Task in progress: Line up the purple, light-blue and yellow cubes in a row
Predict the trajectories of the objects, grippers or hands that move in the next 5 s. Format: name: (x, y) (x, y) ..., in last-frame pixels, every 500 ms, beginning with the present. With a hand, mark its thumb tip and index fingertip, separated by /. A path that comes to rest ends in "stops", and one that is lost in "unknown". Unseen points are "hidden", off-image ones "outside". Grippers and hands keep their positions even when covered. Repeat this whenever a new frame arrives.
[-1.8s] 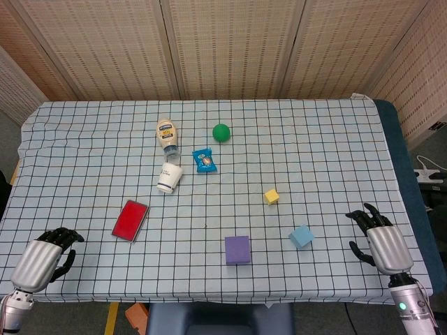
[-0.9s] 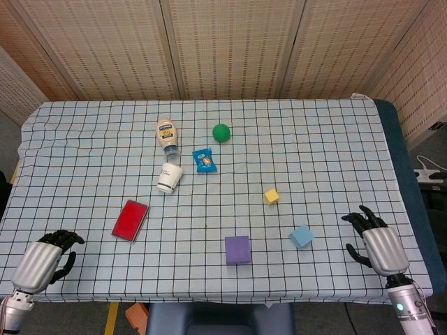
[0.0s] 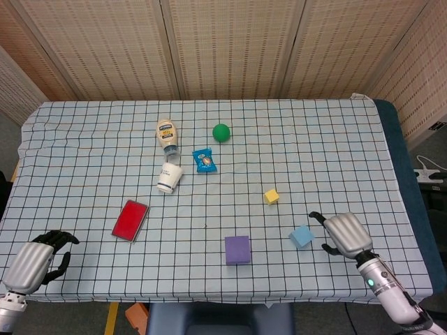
light-blue cube: (302, 237) (302, 237) (301, 237) (297, 237) (286, 239) (273, 243) (273, 248) (269, 247) (263, 246) (259, 247) (257, 248)
left hand: (68, 253)/(78, 243) (66, 252)/(77, 242) (67, 252)/(77, 242) (67, 252)/(78, 243) (69, 253)/(79, 245) (70, 256)/(81, 248) (71, 257)/(81, 249) stops
right hand: (323, 246)/(309, 215) (311, 246)/(298, 219) (307, 246)/(297, 224) (301, 246)/(293, 227) (289, 248)/(283, 229) (275, 253)/(271, 233) (275, 258)/(273, 238) (270, 257)/(269, 237) (264, 256)/(263, 236) (260, 257)/(259, 238) (257, 258)/(255, 238)

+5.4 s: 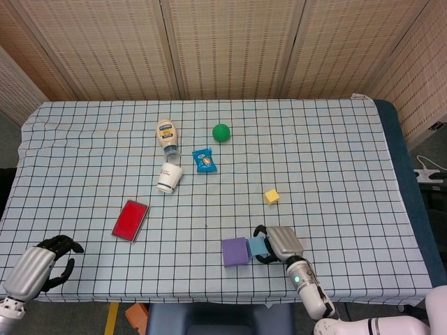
right hand: (257, 257)/(255, 236) (262, 256)/(255, 227) (280, 240)/(271, 231) (275, 240)/(267, 241) (273, 242)/(264, 244) (270, 242)/(261, 245) (269, 240)/(262, 237) (272, 226)/(266, 210) (274, 211)/(268, 190) (273, 206)/(267, 185) (272, 204)/(266, 184)

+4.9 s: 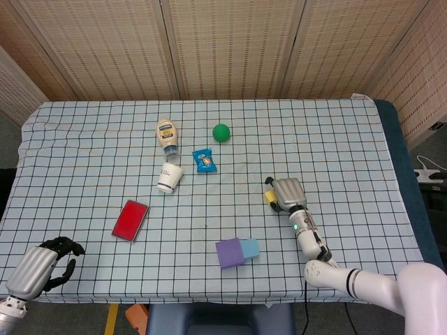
yellow cube: (271, 197) (270, 198) (269, 206) (269, 221) (268, 235) (264, 242) stops
right hand: (272, 204)/(266, 183) (270, 205)/(267, 190) (269, 213)/(267, 199) (269, 229)/(267, 215) (268, 244)/(264, 229) (264, 250)/(260, 235) (262, 252)/(258, 238) (262, 253)/(257, 239) (262, 252)/(258, 238) (264, 248)/(257, 230) (269, 246)/(262, 230)

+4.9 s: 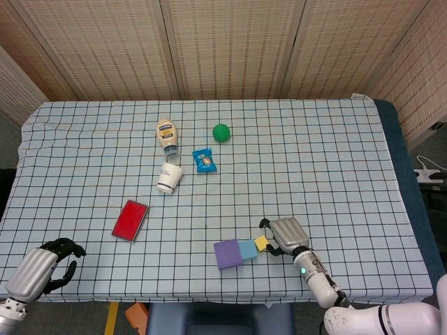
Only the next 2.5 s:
right hand: (267, 246)/(261, 227) (270, 246)/(266, 239) (270, 246)/(265, 242) (282, 240)/(277, 236) (299, 235)/(295, 233) (299, 241)/(295, 242)

